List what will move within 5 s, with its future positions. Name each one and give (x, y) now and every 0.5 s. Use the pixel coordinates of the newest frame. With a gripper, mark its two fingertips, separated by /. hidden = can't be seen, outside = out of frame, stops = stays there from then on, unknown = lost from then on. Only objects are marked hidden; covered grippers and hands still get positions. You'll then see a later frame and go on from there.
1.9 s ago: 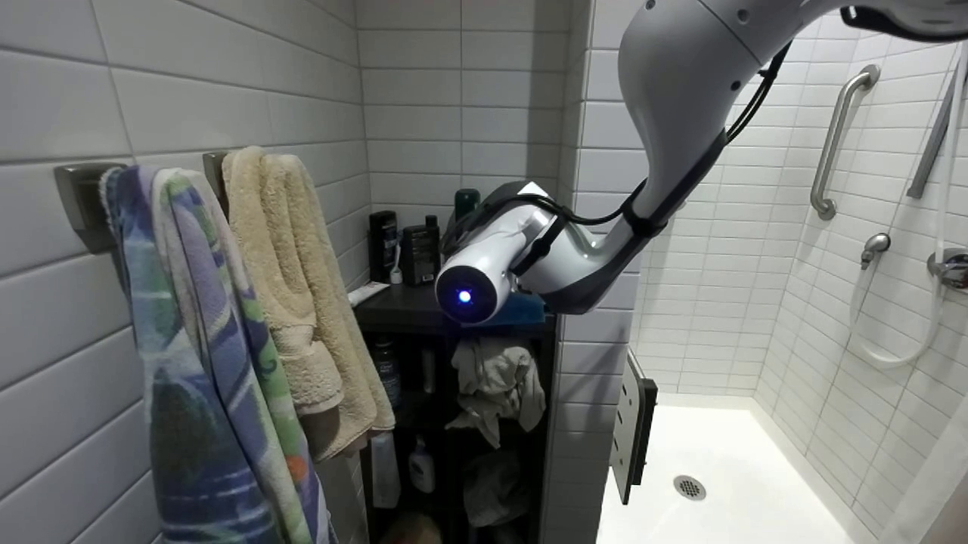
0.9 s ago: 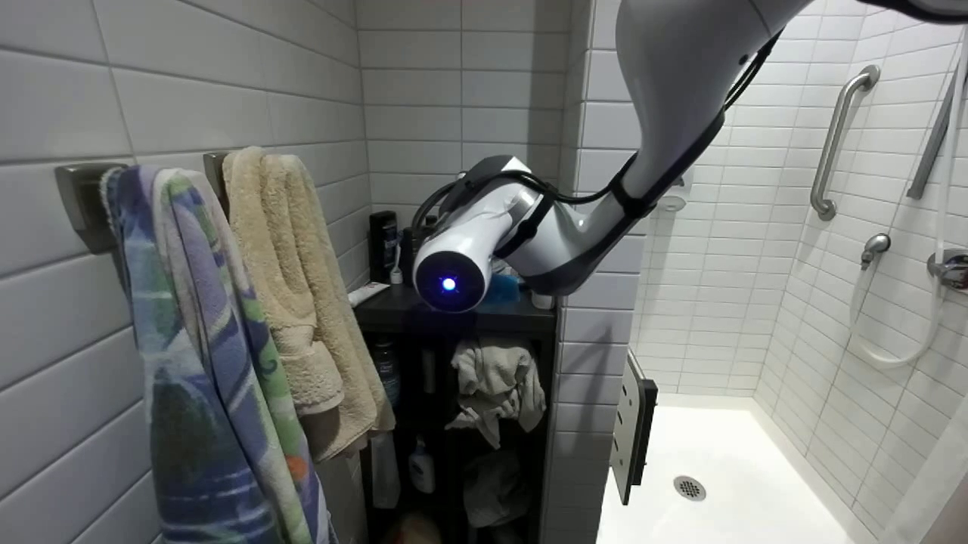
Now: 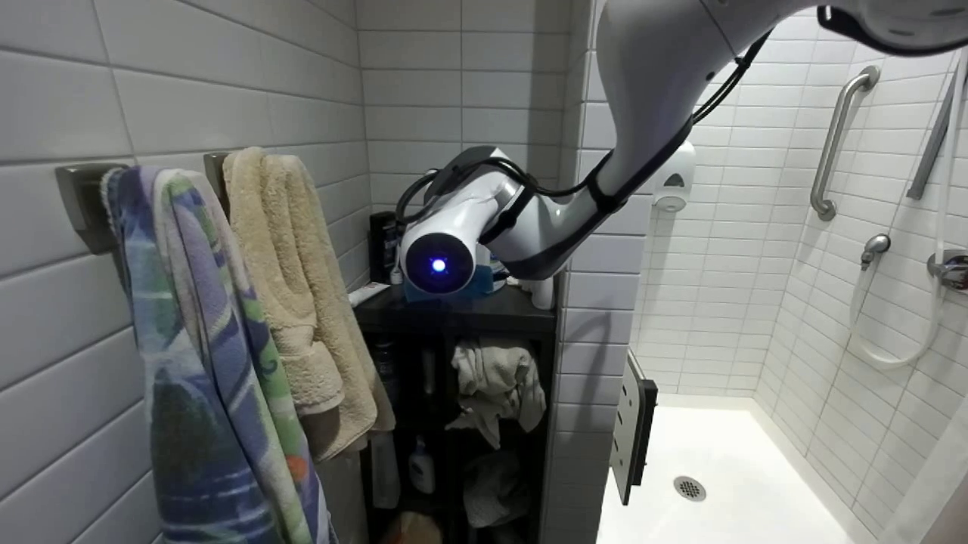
slim white bottle: (434, 221) (422, 216) (409, 216) (407, 220) (401, 227) (394, 222) (407, 212) (411, 218) (408, 228) stops
robot gripper: (427, 225)/(443, 225) (414, 224)/(431, 224) (401, 226)/(418, 226) (400, 232)/(417, 230) (395, 240)/(412, 236) (389, 234)/(406, 231) (401, 226)/(417, 223) (405, 231)/(421, 228) (402, 240)/(418, 237) stops

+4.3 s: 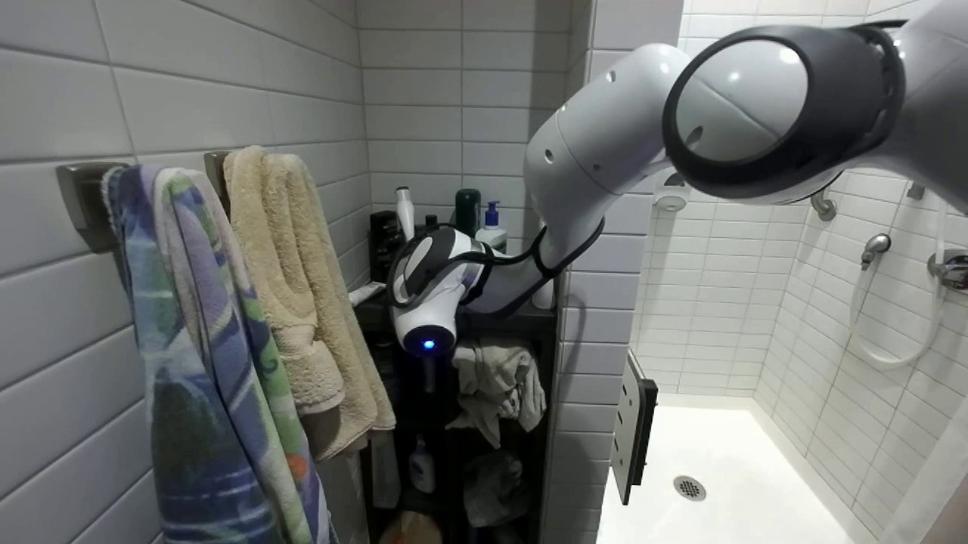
robot gripper: (404, 242)/(420, 239) (401, 243)/(418, 240) (399, 243)/(416, 240) (397, 243)/(414, 240) (398, 243)/(415, 241) (399, 242)/(419, 242) (389, 244)/(428, 244) (382, 246)/(431, 245) (381, 247)/(433, 245) stops

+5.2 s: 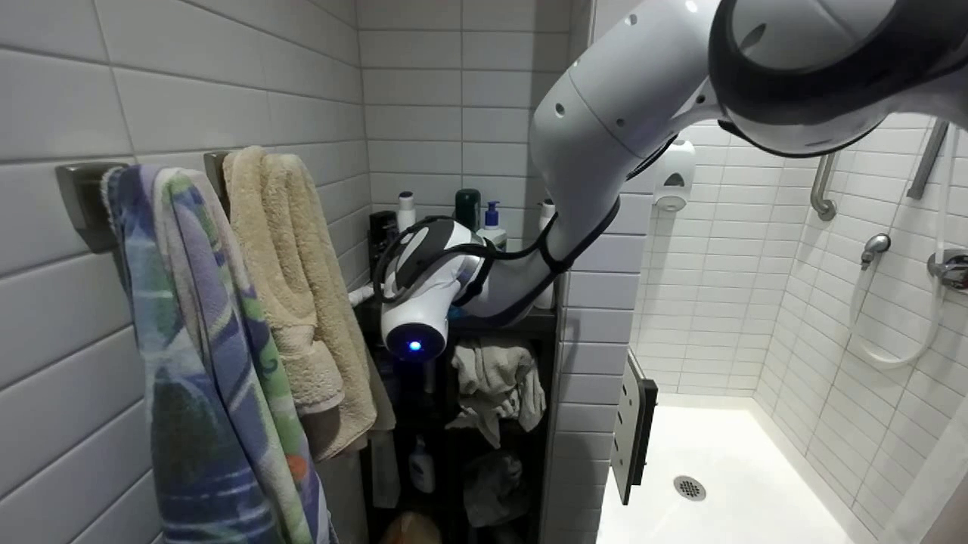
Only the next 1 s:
robot gripper: (386, 248)/(440, 245) (398, 247)/(456, 244) (414, 242)/(478, 239)

